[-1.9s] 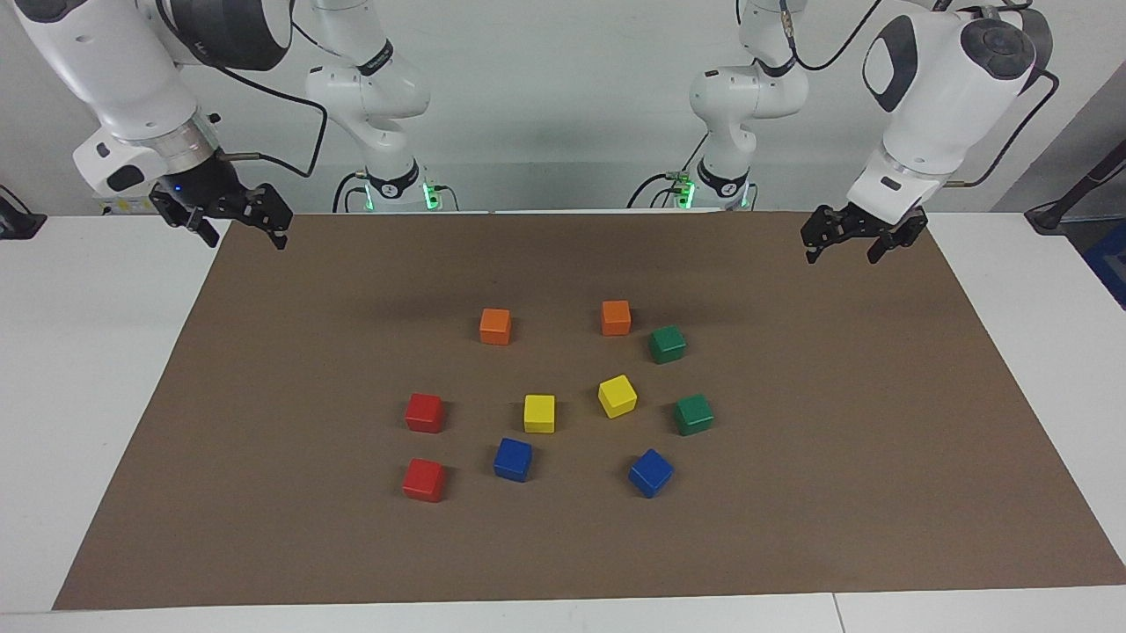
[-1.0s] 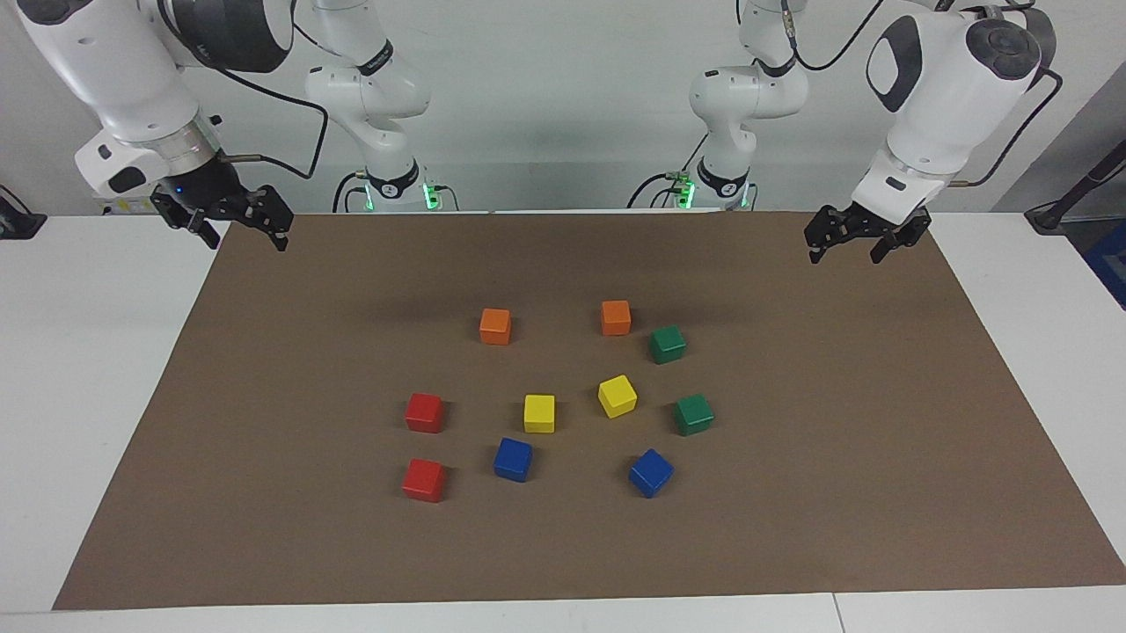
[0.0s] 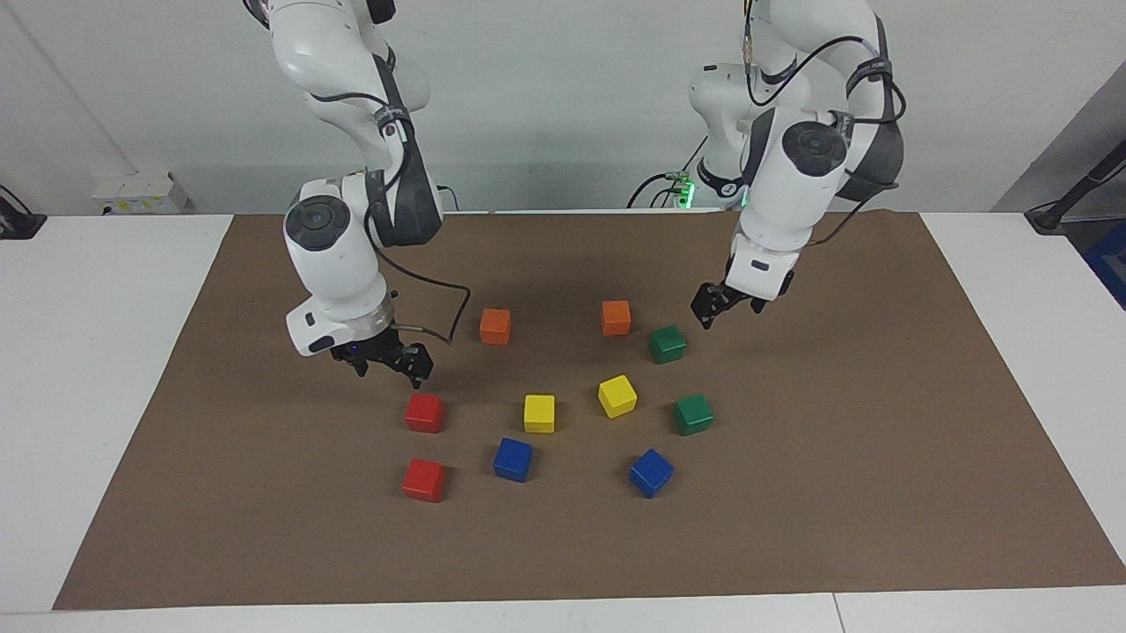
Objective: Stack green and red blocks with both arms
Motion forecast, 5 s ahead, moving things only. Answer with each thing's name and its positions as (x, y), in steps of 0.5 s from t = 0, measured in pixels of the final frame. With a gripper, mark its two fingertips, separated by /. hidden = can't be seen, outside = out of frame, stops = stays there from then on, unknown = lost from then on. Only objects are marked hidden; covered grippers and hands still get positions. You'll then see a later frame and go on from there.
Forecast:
green block: (667, 345) (667, 345) (667, 345) (668, 345) (690, 346) (798, 357) (824, 373) stops
red block: (424, 413) (424, 413) (424, 413) (424, 413) (424, 413) (411, 409) (316, 391) (301, 397) (303, 397) (306, 406) (306, 406)
robot's left gripper: (709, 326)/(756, 310) (660, 342)/(701, 326) (649, 343)/(689, 329) (643, 347)/(680, 334) (666, 348)/(689, 339) (779, 356)/(805, 350) (803, 371)/(829, 368) (800, 373)/(826, 371) (796, 373)/(839, 370) (767, 380)/(812, 367) (684, 414)/(727, 394)
robot's right gripper: (365, 373)/(415, 384) (390, 400)/(438, 413) (396, 408)/(444, 420) (399, 409)/(445, 420) (405, 413)/(441, 421) (408, 411)/(435, 416) (298, 392)/(328, 394) (290, 399)/(318, 400) (292, 402)/(321, 403) (280, 401)/(329, 403) (306, 394)/(361, 396)

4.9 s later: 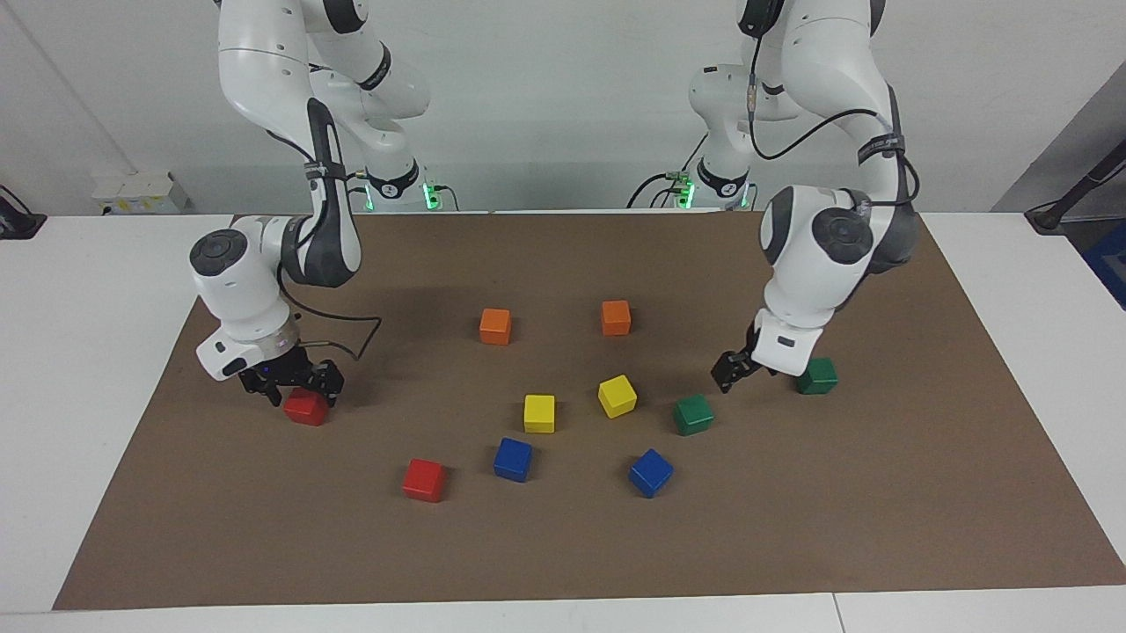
green block: (693, 415) (693, 415) (698, 411) (743, 390) (809, 366) (844, 358) (841, 362) (837, 364) stops
red block: (422, 480) (422, 480) (422, 480) (422, 480) (422, 480) (424, 480) (418, 471) (378, 443) (300, 405) stops
robot's left gripper: (687, 409)/(729, 389) (680, 422)/(721, 403) (680, 422)/(710, 409) (719, 398)/(744, 387) (813, 352)/(841, 348) (822, 361)/(850, 359) (820, 365)/(847, 362) (817, 366)/(844, 364) (814, 367)/(841, 365) (809, 365)/(847, 363) (816, 340)/(864, 337)
robot's right gripper: (295, 395)/(349, 397) (355, 424)/(410, 432) (385, 473)/(439, 482) (394, 482)/(448, 490) (397, 491)/(450, 498) (409, 492)/(448, 497) (413, 489)/(443, 494) (356, 446)/(388, 450) (283, 407)/(314, 411) stops

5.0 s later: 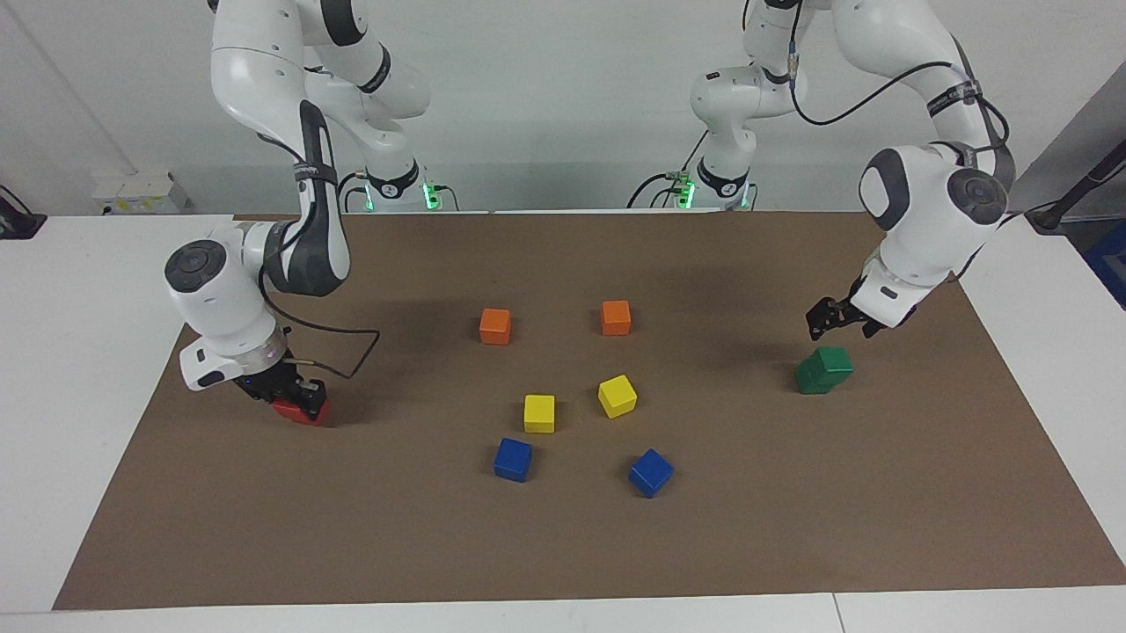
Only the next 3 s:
robot's left gripper: (818, 335)/(867, 332) (830, 269)/(883, 266) (820, 266)/(874, 264) (814, 268)/(868, 267) (814, 267)/(868, 266) (816, 264)/(871, 263) (827, 247)/(883, 245)
robot's right gripper: (285, 411)/(313, 417) (276, 405)/(324, 415) (242, 346)/(298, 355) (223, 269)/(286, 270) (227, 251)/(289, 252) (222, 258)/(287, 261) (224, 261)/(289, 264)

